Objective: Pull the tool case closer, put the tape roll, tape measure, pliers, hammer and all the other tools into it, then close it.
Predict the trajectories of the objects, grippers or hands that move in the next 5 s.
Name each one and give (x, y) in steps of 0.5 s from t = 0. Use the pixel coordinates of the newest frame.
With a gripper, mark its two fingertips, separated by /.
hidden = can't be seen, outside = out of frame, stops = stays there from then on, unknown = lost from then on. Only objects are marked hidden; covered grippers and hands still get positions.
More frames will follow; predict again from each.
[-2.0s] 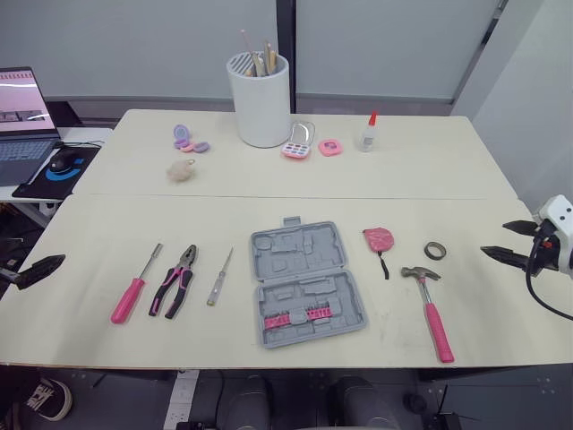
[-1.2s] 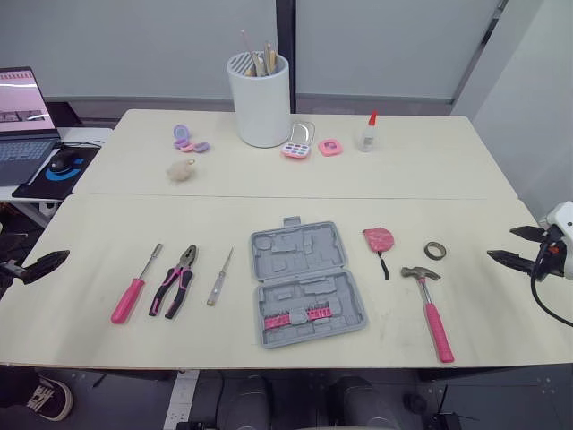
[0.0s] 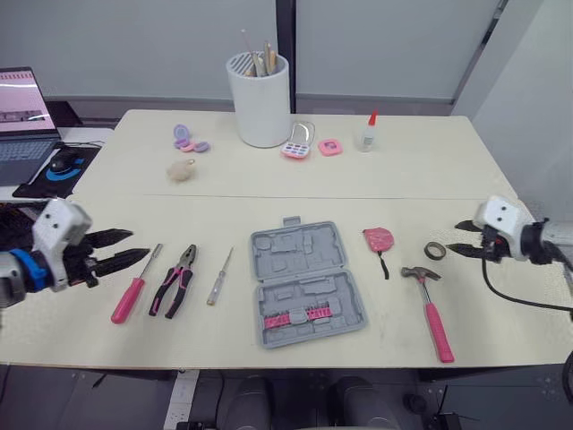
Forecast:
grey tool case: (306, 284) (306, 284) (306, 284) (306, 284) (305, 286) (305, 297) (305, 313) (305, 324) stops
left gripper: (134, 233)/(150, 250) (221, 271)/(227, 273) (239, 282)/(244, 285) (253, 286)/(257, 288) (259, 281)/(263, 283) (259, 288)/(263, 289) (259, 302)/(263, 304) (258, 311)/(261, 314) stops
right gripper: (454, 226)/(446, 245) (384, 248)/(379, 254) (368, 259)/(365, 263) (355, 264)/(353, 267) (347, 271)/(346, 275) (347, 285)/(346, 289) (350, 301)/(349, 305) (351, 310)/(350, 313) stops

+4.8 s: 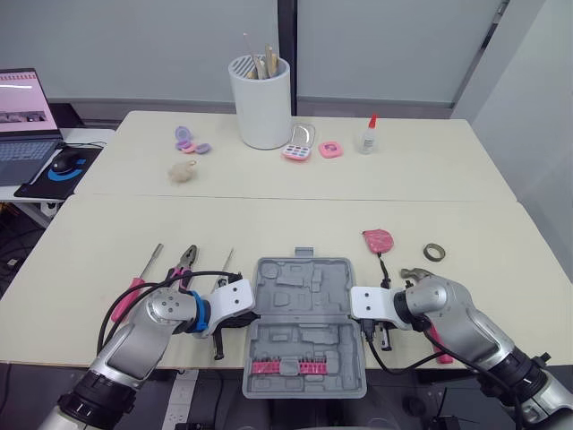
left gripper: (257, 314)/(261, 316) (257, 315)/(261, 317) (244, 309)/(249, 311) (147, 254)/(168, 275) (52, 253)/(86, 267) (32, 259)/(68, 270) (34, 260)/(71, 271) (144, 216)/(171, 242) (248, 203)/(265, 244) (312, 226)/(323, 277) (324, 229)/(335, 282)
right gripper: (350, 313)/(348, 316) (350, 314)/(348, 317) (367, 304)/(364, 307) (438, 232)/(429, 250) (505, 226)/(483, 249) (515, 224)/(491, 246) (514, 219)/(488, 243) (486, 220)/(464, 247) (456, 229)/(438, 250) (434, 242)/(421, 253) (432, 244)/(423, 253)

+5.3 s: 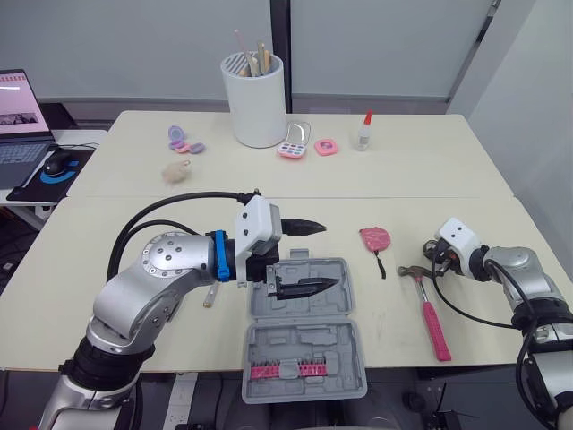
black tape roll: (433, 249) (383, 240) (281, 257) (276, 262) (270, 267) (265, 272) stops
left gripper: (327, 228)/(339, 280) (301, 211)/(317, 261) (217, 248)/(232, 288) (210, 253)/(225, 294) (203, 258)/(218, 300) (196, 262)/(210, 305) (196, 262)/(210, 305) (196, 262)/(210, 305) (179, 257)/(196, 296) (153, 248)/(172, 282) (58, 256)/(92, 275)
right gripper: (432, 246)/(426, 254) (381, 238)/(375, 245) (280, 257)/(274, 264) (275, 262)/(269, 269) (270, 267)/(264, 274) (265, 272)/(260, 279) (264, 269)/(258, 277) (263, 269)/(256, 276) (283, 259)/(277, 272) (317, 241)/(313, 264) (424, 224)/(411, 251)

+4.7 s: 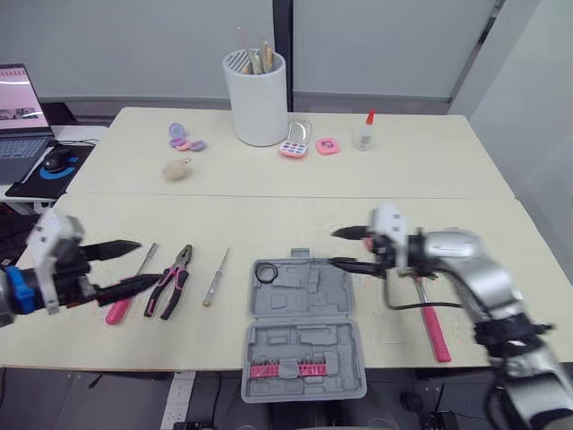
pink tape measure: (373, 238) (373, 238) (373, 238) (373, 238) (373, 238) (373, 238) (373, 238) (374, 243) (382, 278) (385, 305) (383, 312)
left gripper: (142, 245)/(163, 276) (2, 263)/(45, 275) (0, 270)/(41, 281) (121, 227)/(149, 255) (247, 200)/(261, 245) (288, 214)/(299, 262) (299, 220)/(311, 270) (299, 223)/(311, 271) (304, 246)/(312, 299) (307, 267)/(312, 323) (307, 279)/(311, 337)
right gripper: (330, 234)/(327, 261) (487, 217)/(467, 245) (500, 216)/(479, 242) (462, 227)/(440, 252) (419, 241)/(396, 263) (393, 249)/(374, 264) (378, 253)/(366, 261) (379, 259)/(374, 263) (387, 295)/(381, 298) (386, 323)/(381, 332) (383, 298)/(377, 331)

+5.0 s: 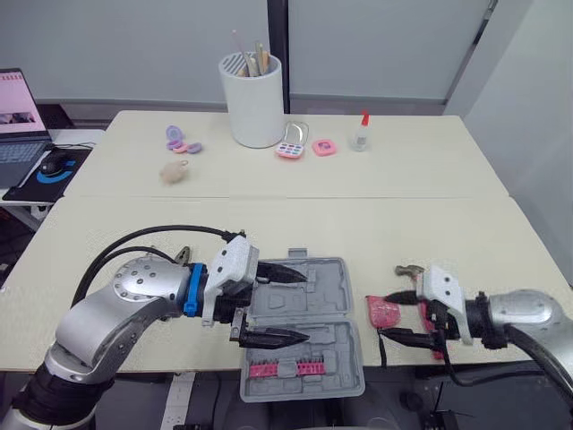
pink tape measure: (383, 312) (383, 312) (383, 312) (385, 311) (371, 291) (354, 278) (343, 277) (333, 275) stops
left gripper: (307, 279)/(311, 337) (314, 279)/(317, 339) (316, 282)/(318, 343) (313, 282)/(317, 342) (290, 265)/(300, 318) (274, 257)/(287, 305) (270, 260)/(284, 308) (267, 264)/(280, 311) (267, 261)/(279, 309) stops
right gripper: (383, 298)/(377, 331) (382, 293)/(387, 334) (377, 292)/(381, 332) (375, 294)/(378, 328) (363, 276)/(364, 308) (349, 264)/(349, 295) (340, 263)/(340, 294) (330, 263)/(330, 292) (327, 264)/(326, 290) (327, 267)/(324, 287) (326, 266)/(321, 282)

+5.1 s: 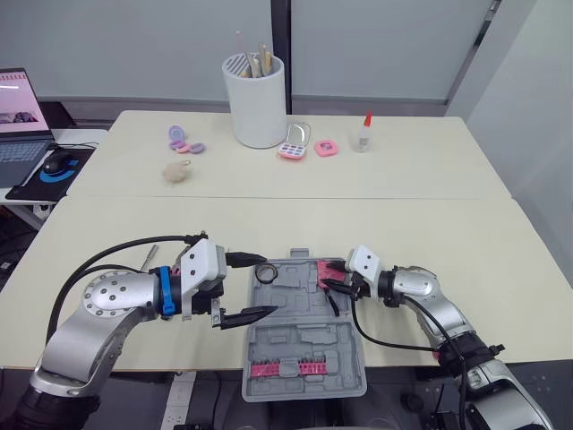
left gripper: (267, 260)/(278, 307) (256, 264)/(269, 309) (104, 231)/(132, 258) (0, 266)/(37, 278) (0, 263)/(39, 275) (1, 271)/(42, 283) (24, 300)/(68, 312) (74, 322)/(120, 335) (115, 298)/(162, 308) (140, 279)/(184, 284) (154, 273)/(192, 277)
right gripper: (326, 265)/(321, 280) (329, 265)/(323, 281) (429, 215)/(415, 249) (513, 229)/(492, 250) (511, 228)/(489, 249) (465, 211)/(446, 237) (394, 193)/(385, 227) (334, 193)/(335, 235) (323, 202)/(323, 246) (325, 203)/(322, 248) (328, 203)/(323, 247)

